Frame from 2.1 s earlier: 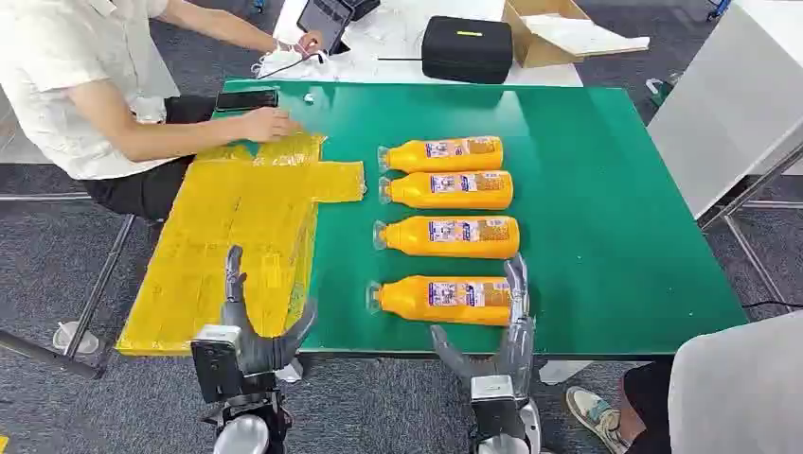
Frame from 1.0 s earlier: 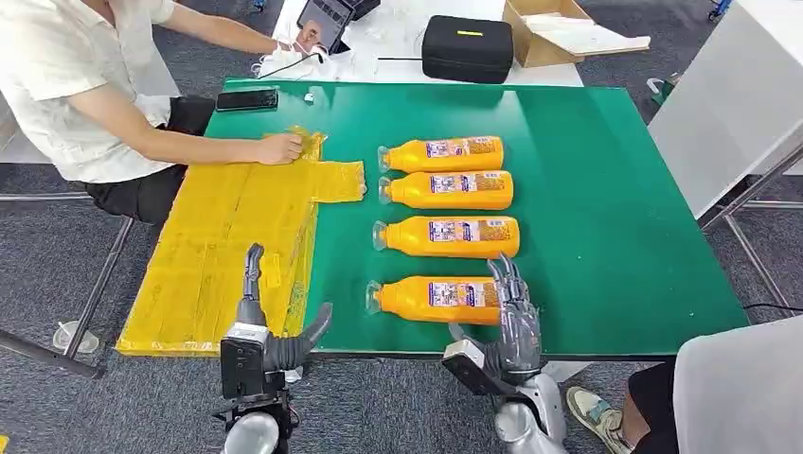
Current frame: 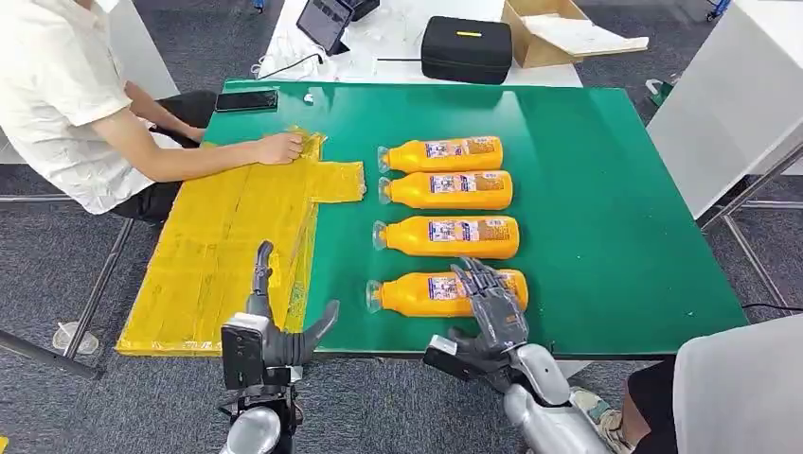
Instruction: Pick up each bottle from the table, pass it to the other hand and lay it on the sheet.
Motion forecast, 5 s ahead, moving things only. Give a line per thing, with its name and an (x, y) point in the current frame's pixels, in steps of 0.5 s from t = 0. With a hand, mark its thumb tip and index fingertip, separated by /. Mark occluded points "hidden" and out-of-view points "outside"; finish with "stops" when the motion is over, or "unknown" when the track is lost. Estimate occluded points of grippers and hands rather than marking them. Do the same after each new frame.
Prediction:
orange bottle: (449, 295) (449, 295) (449, 295) (479, 298) (510, 302) (482, 299) (453, 296) (391, 301) (359, 287) (349, 288) (334, 291)
left robot hand: (335, 302)/(267, 243) (333, 296)/(262, 237) (327, 300)/(257, 241) (325, 303)/(254, 246) (322, 307)/(252, 252) (343, 324)/(294, 268) (352, 335)/(309, 281) (359, 330)/(319, 276) (361, 319)/(316, 270) (359, 319)/(315, 268) (355, 310)/(318, 265)
right robot hand: (452, 331)/(453, 266) (450, 327)/(443, 263) (454, 326)/(447, 262) (483, 329)/(479, 272) (512, 333)/(511, 281) (487, 332)/(489, 279) (464, 330)/(468, 279) (406, 339)/(412, 285) (379, 329)/(379, 273) (370, 329)/(369, 275) (357, 331)/(356, 277)

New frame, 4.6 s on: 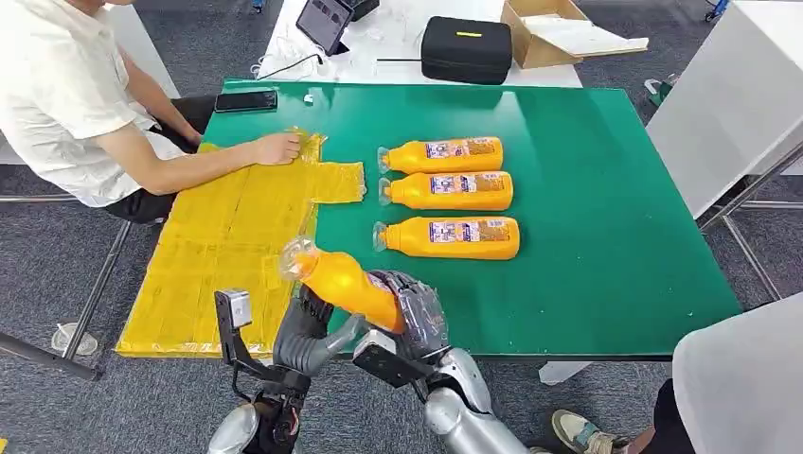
orange bottle: (346, 287) (332, 292) (319, 296) (310, 292) (258, 278) (251, 276) (247, 275) (242, 273) (241, 267) (241, 265) (251, 274)
white handheld scanner with black face: hidden hidden hidden hidden hidden hidden hidden (696, 184) (700, 181) (723, 170) hidden
left robot hand: (358, 317)/(315, 267) (354, 309)/(318, 264) (350, 301)/(321, 262) (338, 292)/(316, 261) (281, 263)/(251, 251) (271, 271)/(251, 249) (264, 283)/(256, 248) (258, 294)/(262, 246) (263, 292)/(265, 236) (268, 291)/(268, 228) (283, 295)/(279, 232)
right robot hand: (369, 327)/(368, 273) (355, 332)/(354, 277) (342, 336)/(341, 280) (331, 336)/(328, 275) (318, 357)/(347, 276) (342, 351)/(381, 272) (368, 343)/(416, 268) (395, 335)/(451, 264) stops
seated person's right hand: (289, 134)/(301, 140) (289, 134)/(302, 140) (290, 134)/(302, 139) (289, 135)/(301, 140) (289, 134)/(301, 140) (289, 135)/(302, 141) (290, 136)/(303, 141) (291, 137)/(304, 142) (290, 137)/(303, 142) (290, 138)/(303, 143) (318, 159)/(329, 172)
person's hand with red bead bracelet: outside outside outside outside (765, 188)/(748, 203) (730, 180)/(712, 194) (693, 172)/(674, 185) (655, 164)/(636, 175) (655, 161)/(637, 173) (677, 144)/(659, 157) outside

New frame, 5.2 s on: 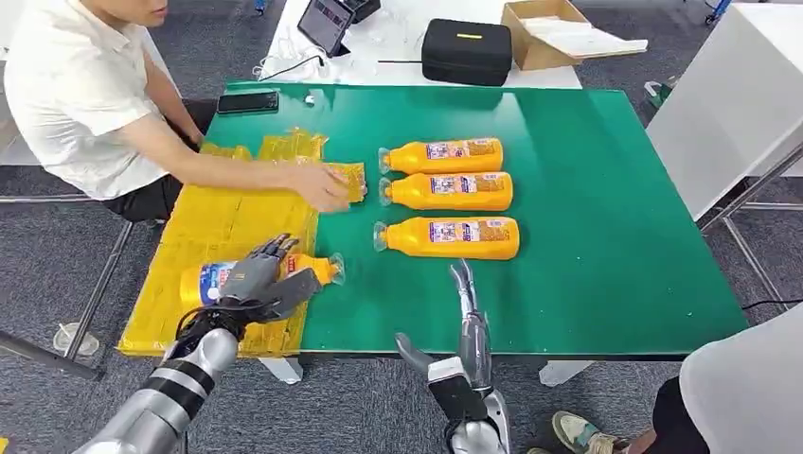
orange bottle: (260, 278) (260, 278) (258, 278) (257, 259) (257, 160) (259, 145) stops
orange bottle: (448, 237) (458, 272) (463, 293) (463, 293) (463, 293) (463, 292) (463, 291) (463, 291) (462, 290) (460, 283) (463, 275)
white handheld scanner with black face: hidden hidden hidden hidden hidden hidden hidden (794, 83) (784, 87) (772, 98) (764, 100)
left robot hand: (295, 297)/(289, 235) (312, 310)/(303, 234) (330, 317)/(297, 232) (328, 316)/(259, 231) (322, 308)/(247, 230) (335, 305)/(264, 229) (351, 303)/(286, 228) (359, 303)/(297, 231) (368, 309)/(307, 233) stops
right robot hand: (400, 335)/(454, 266) (404, 337)/(457, 269) (413, 340)/(457, 272) (441, 348)/(462, 281) (474, 348)/(479, 282) (486, 336)/(490, 272) (495, 322)/(500, 260) (492, 320)/(499, 258) (491, 319)/(503, 257) (491, 312)/(498, 265) (492, 305)/(498, 260)
seated person's right hand: (341, 177)/(351, 197) (382, 247)/(384, 268) (377, 275)/(380, 297) (285, 240)/(293, 258) (279, 143)/(290, 155) (271, 154)/(282, 164) (262, 180)/(273, 189) (260, 184)/(271, 193) stops
person's hand with red bead bracelet: outside outside outside outside outside outside outside (797, 94)/(772, 69) (778, 97)/(762, 76) (759, 107)/(747, 85) (750, 109)/(739, 88)

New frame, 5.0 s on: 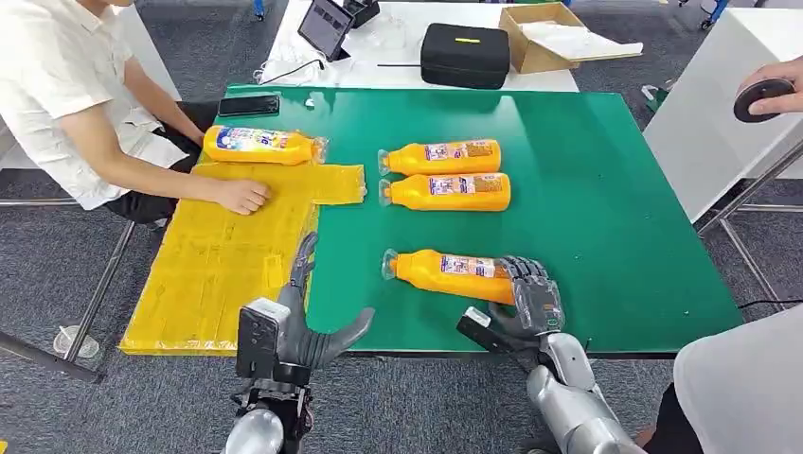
orange bottle: (463, 275) (464, 275) (457, 277) (450, 280) (392, 287) (346, 285) (321, 275) (305, 277) (286, 265) (211, 260) (228, 272)
white handheld scanner with black face: (764, 100) (783, 85) hidden hidden hidden hidden hidden hidden hidden hidden hidden
left robot hand: (371, 310)/(314, 233) (370, 311)/(315, 235) (368, 322)/(321, 265) (366, 334)/(327, 295) (366, 325)/(323, 285) (367, 315)/(320, 272) (362, 300)/(316, 253) (341, 283)/(306, 233) (326, 267)/(299, 237) (256, 260)/(213, 245) (258, 278)/(231, 249)
right robot hand: (492, 305)/(498, 260) (492, 305)/(499, 260) (486, 311)/(496, 266) (479, 317)/(493, 272) (430, 326)/(441, 276) (390, 327)/(400, 272) (366, 322)/(375, 264) (351, 325)/(363, 268) (324, 352)/(348, 267) (380, 367)/(406, 292) (418, 355)/(440, 281)
seated person's right hand: (260, 187)/(271, 196) (261, 187)/(274, 196) (261, 187)/(273, 196) (261, 187)/(272, 196) (260, 185)/(271, 194) (260, 184)/(271, 193) (260, 184)/(271, 193) (260, 184)/(271, 193) (258, 184)/(270, 193) (260, 184)/(271, 193) (325, 178)/(336, 190)
person's hand with red bead bracelet: (750, 109)/(739, 88) (774, 90)/(758, 76) outside outside outside (795, 133)/(784, 149) (795, 164)/(784, 183) outside outside (757, 183)/(735, 199) (726, 183)/(706, 198)

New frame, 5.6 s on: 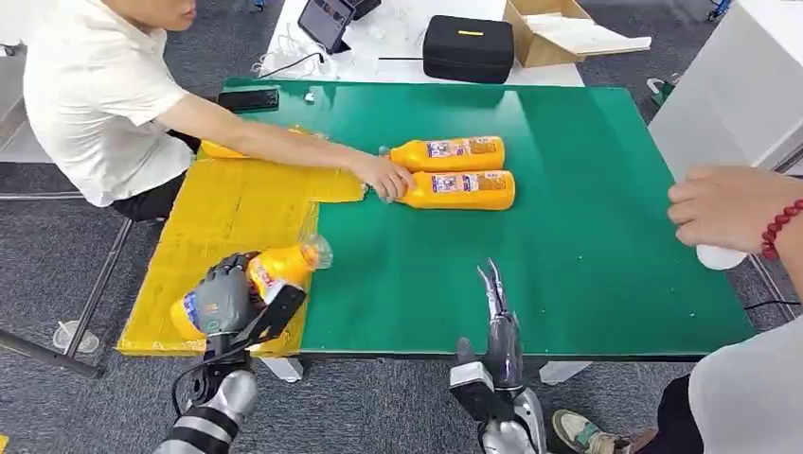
orange bottle: (248, 287) (276, 281) (280, 273) (280, 277) (280, 283) (277, 265) (271, 219) (265, 173) stops
orange bottle: (449, 191) (479, 276) (476, 287) (476, 287) (476, 287) (476, 287) (476, 287) (476, 287) (476, 282) (476, 280) (477, 274)
white handheld scanner with black face: (724, 237) (724, 240) (748, 231) hidden hidden hidden hidden hidden hidden (799, 51) (792, 64)
left robot hand: (261, 301)/(252, 255) (292, 310)/(296, 252) (301, 300)/(297, 236) (301, 306)/(297, 244) (307, 311)/(293, 250) (324, 309)/(293, 242) (351, 309)/(312, 236) (379, 310)/(330, 229) (392, 316)/(348, 234) stops
right robot hand: (463, 340)/(479, 267) (458, 331)/(470, 260) (457, 327)/(467, 256) (455, 331)/(466, 260) (452, 341)/(464, 268) (452, 345)/(465, 270) (472, 335)/(479, 266) (492, 325)/(493, 262) (506, 307)/(506, 244) stops
seated person's right hand: (403, 169)/(414, 187) (443, 257)/(422, 278) (439, 273)/(422, 296) (307, 218)/(314, 234) (225, 231)/(227, 248) (238, 249)/(229, 274) (226, 218)/(226, 236) (213, 188)/(222, 198) (222, 201)/(233, 216) stops
person's hand with red bead bracelet: (690, 183)/(671, 196) (685, 197)/(668, 211) (705, 187)/(686, 202) (774, 152)/(754, 167) (801, 152)/(792, 163) outside outside outside outside outside (784, 75)/(773, 53)

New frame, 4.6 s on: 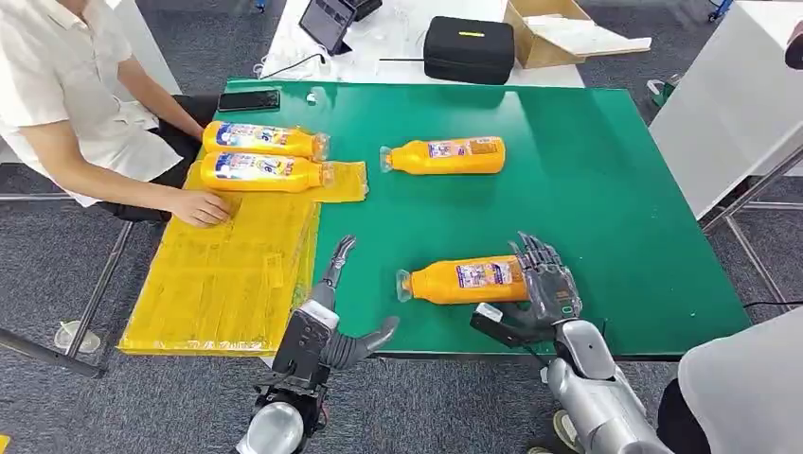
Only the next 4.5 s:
orange bottle: (476, 280) (477, 272) (478, 269) (471, 269) (446, 268) (413, 266) (381, 264) (348, 262) (316, 260) (281, 258)
orange bottle: (442, 155) (442, 155) (442, 155) (442, 155) (442, 155) (446, 180) (453, 221) (460, 263) (462, 271) (462, 271)
white handheld scanner with black face: (799, 51) (790, 68) (797, 56) hidden hidden hidden hidden hidden hidden (772, 238)
left robot hand: (397, 319)/(351, 237) (398, 317)/(354, 236) (394, 311)/(348, 232) (380, 307)/(332, 244) (376, 312)/(333, 254) (376, 307)/(335, 253) (376, 294)/(334, 248) (375, 281)/(334, 243) (345, 281)/(305, 237) (300, 286)/(263, 234)
right robot hand: (499, 306)/(512, 243) (507, 301)/(511, 248) (513, 301)/(516, 250) (502, 309)/(511, 259) (474, 314)/(489, 262) (441, 315)/(458, 261) (410, 319)/(424, 262) (378, 322)/(391, 262) (392, 318)/(422, 253) (437, 312)/(491, 238)
seated person's right hand: (222, 201)/(232, 216) (222, 202)/(233, 217) (223, 204)/(233, 219) (223, 204)/(230, 218) (318, 168)/(326, 182) (389, 166)/(394, 181) (400, 205)/(399, 220) (411, 244)/(404, 258) (332, 196)/(335, 212) (193, 143)/(200, 156)
person's hand with red bead bracelet: outside (784, 75)/(773, 53) (801, 60)/(782, 45) outside outside outside outside outside outside (715, 181)/(693, 206)

